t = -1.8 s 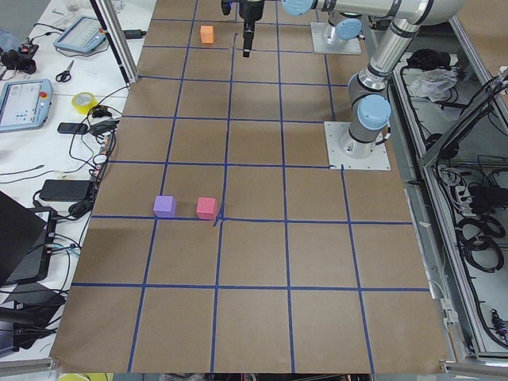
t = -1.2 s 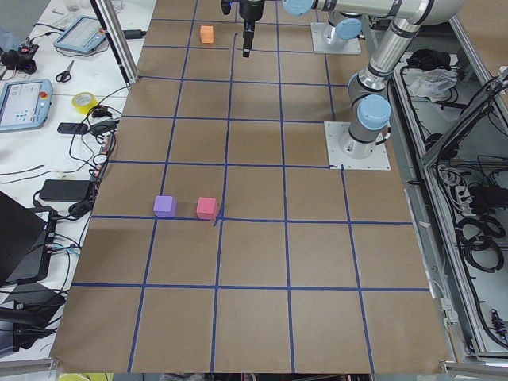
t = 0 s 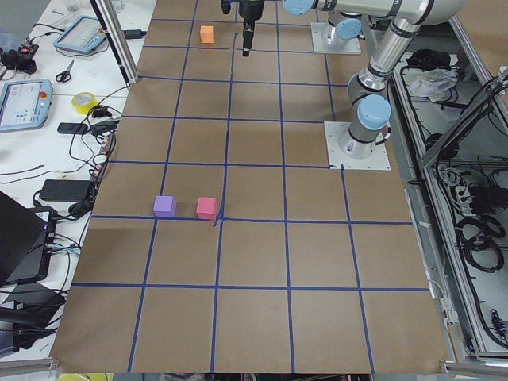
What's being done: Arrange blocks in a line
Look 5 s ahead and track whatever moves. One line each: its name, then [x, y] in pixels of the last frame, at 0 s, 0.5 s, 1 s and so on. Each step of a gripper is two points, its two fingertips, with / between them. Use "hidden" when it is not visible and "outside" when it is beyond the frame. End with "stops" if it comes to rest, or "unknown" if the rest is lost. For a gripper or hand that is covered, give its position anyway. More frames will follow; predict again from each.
robot's right gripper: outside outside outside outside outside [209, 12]/[211, 2] [204, 32]/[205, 22] [205, 39]/[205, 28] [205, 38]/[205, 27] [207, 44]/[208, 33] [207, 43]/[207, 36]

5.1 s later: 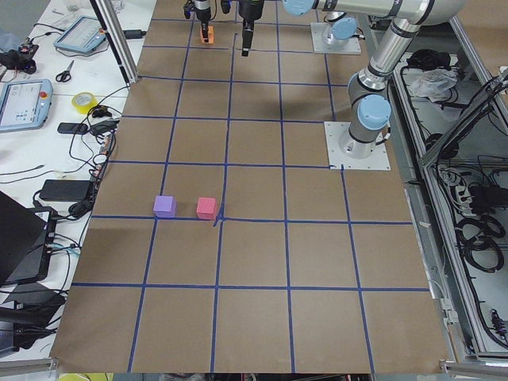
orange block: [207, 34] [206, 45] [205, 56] [207, 68] [209, 79] [210, 84] stops
robot's left gripper: [244, 57]/[245, 42] [245, 56]/[245, 41] [246, 55]/[246, 41] [246, 55]/[246, 40] [245, 56]/[245, 41] [245, 56]/[246, 41] [242, 57]/[242, 42] [215, 68]/[217, 51] [212, 78]/[213, 64] [213, 81]/[215, 67] [208, 87]/[211, 74]
robot's right gripper: [206, 42]/[207, 35] [204, 49]/[205, 42] [205, 69]/[207, 62] [207, 84]/[209, 77] [209, 89]/[211, 82] [206, 87]/[209, 76] [209, 48]/[213, 37] [220, 6]/outside outside outside outside

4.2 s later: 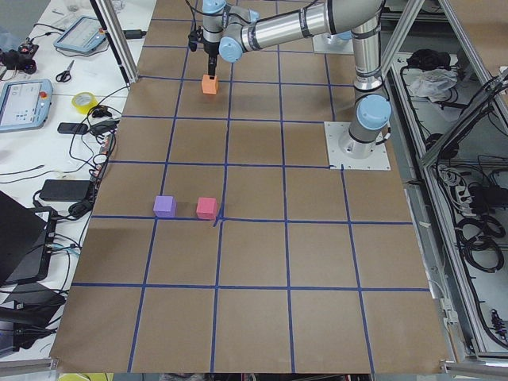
orange block: [210, 84] [210, 84] [210, 84] [209, 83] [207, 82] [202, 100] [198, 121] [193, 142] [191, 163] [188, 184] [186, 199]
robot's left gripper: [213, 79]/[214, 65] [212, 83]/[214, 69] [208, 88]/[211, 76] [208, 91]/[211, 79] [206, 87]/[208, 79] [200, 97]/[200, 89] [195, 120]/[195, 111] [193, 158]/[194, 147] [188, 190]/[188, 178] [184, 205]/[185, 192] [185, 206]/[186, 194]

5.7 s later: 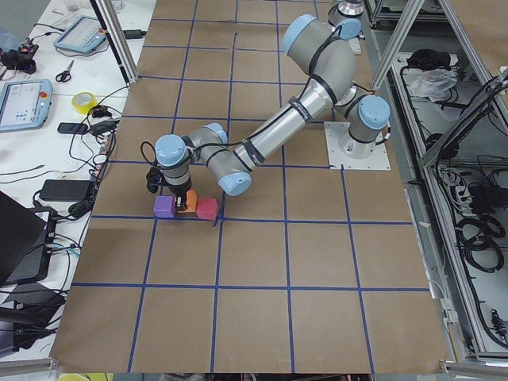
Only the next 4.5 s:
robot's left gripper: [183, 208]/[185, 196] [183, 210]/[185, 198] [184, 211]/[186, 199] [185, 213]/[187, 201] [186, 214]/[188, 203] [182, 215]/[187, 194] [175, 184]/[182, 164] [194, 131]/[202, 112] [218, 80]/[221, 63] [228, 53]/[229, 37]

